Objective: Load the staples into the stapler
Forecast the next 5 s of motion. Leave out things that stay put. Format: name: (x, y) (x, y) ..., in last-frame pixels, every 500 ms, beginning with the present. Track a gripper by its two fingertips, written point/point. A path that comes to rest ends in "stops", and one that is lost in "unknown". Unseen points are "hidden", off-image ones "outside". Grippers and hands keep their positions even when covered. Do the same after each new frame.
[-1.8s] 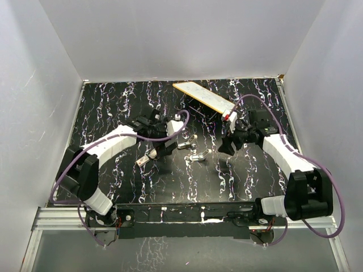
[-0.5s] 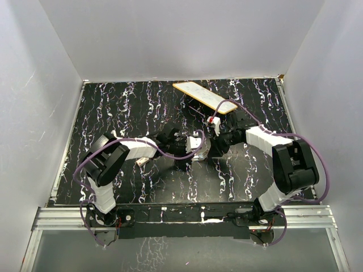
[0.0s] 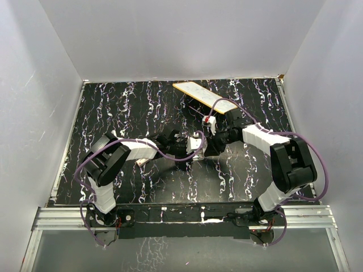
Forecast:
small white-and-metal stapler: (199, 155) (197, 155) (196, 155) (196, 156) (196, 156) (196, 155) (195, 148) (191, 128) (188, 131) stops
robot's left gripper: (193, 156)/(193, 161) (193, 156)/(194, 160) (193, 155)/(194, 162) (187, 153)/(188, 170) (161, 137)/(167, 151) (154, 127)/(162, 138) (167, 130)/(174, 131) (184, 133)/(189, 127) (187, 134)/(190, 127) (189, 139)/(193, 132) (191, 139)/(193, 134)
robot's right gripper: (204, 155)/(205, 152) (200, 159)/(201, 156) (200, 157)/(201, 153) (203, 161)/(207, 148) (198, 165)/(201, 151) (197, 160)/(197, 154) (196, 152)/(197, 147) (191, 134)/(193, 129) (191, 137)/(193, 132) stops

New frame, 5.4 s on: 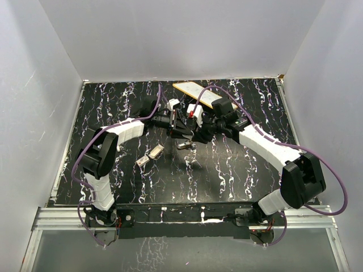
small white-and-metal stapler: (189, 134) (197, 140) (204, 154) (205, 159) stops
robot's left gripper: (191, 137)/(192, 136) (187, 141)/(192, 134) (162, 125)/(172, 126) (160, 131)/(169, 140) (174, 138)/(177, 150) (178, 143)/(180, 153) (180, 143)/(181, 149) (181, 144)/(182, 148) (181, 145)/(182, 148) (179, 140)/(181, 152) (162, 131)/(168, 145)
robot's right gripper: (192, 139)/(193, 135) (196, 144)/(197, 139) (208, 161)/(209, 156) (207, 166)/(208, 154) (200, 147)/(205, 137) (195, 143)/(199, 138) (194, 142)/(196, 139) (190, 142)/(191, 140) (188, 143)/(189, 140) (193, 146)/(196, 134) (191, 149)/(193, 136)

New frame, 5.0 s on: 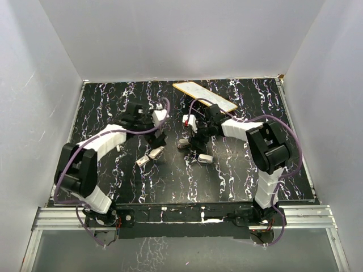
small beige-and-metal stapler: (185, 143) (184, 144) (184, 142) (183, 126) (180, 123) (180, 125) (197, 133) (197, 146) stops
robot's left gripper: (160, 130)/(166, 144) (147, 127)/(156, 139) (155, 127)/(163, 133) (170, 121)/(175, 115) (182, 129)/(186, 119) (183, 129)/(185, 124) (161, 122)/(170, 117) (132, 112)/(148, 120) (129, 117)/(145, 125) (112, 111)/(131, 118) (110, 106)/(130, 111)
robot's right gripper: (190, 149)/(192, 136) (187, 147)/(187, 139) (187, 148)/(188, 145) (185, 128)/(187, 124) (183, 128)/(185, 124) (184, 128)/(185, 124) (200, 138)/(202, 134) (201, 149)/(201, 146) (199, 152)/(201, 139) (200, 121)/(213, 108) (209, 107)/(227, 100)

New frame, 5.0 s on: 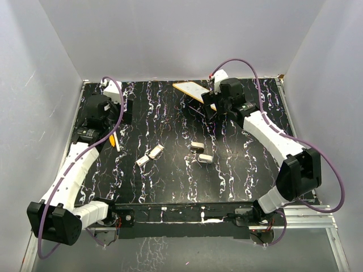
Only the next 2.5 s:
robot's left gripper: (109, 107)/(130, 111) (112, 102)/(133, 106) (112, 102)/(133, 106) (100, 100)/(123, 104) (103, 108)/(125, 113) (105, 110)/(126, 115)
robot's right gripper: (209, 108)/(227, 100) (210, 95)/(229, 86) (239, 95)/(262, 90) (247, 102)/(272, 96) (247, 108)/(270, 103) (245, 110)/(267, 105)

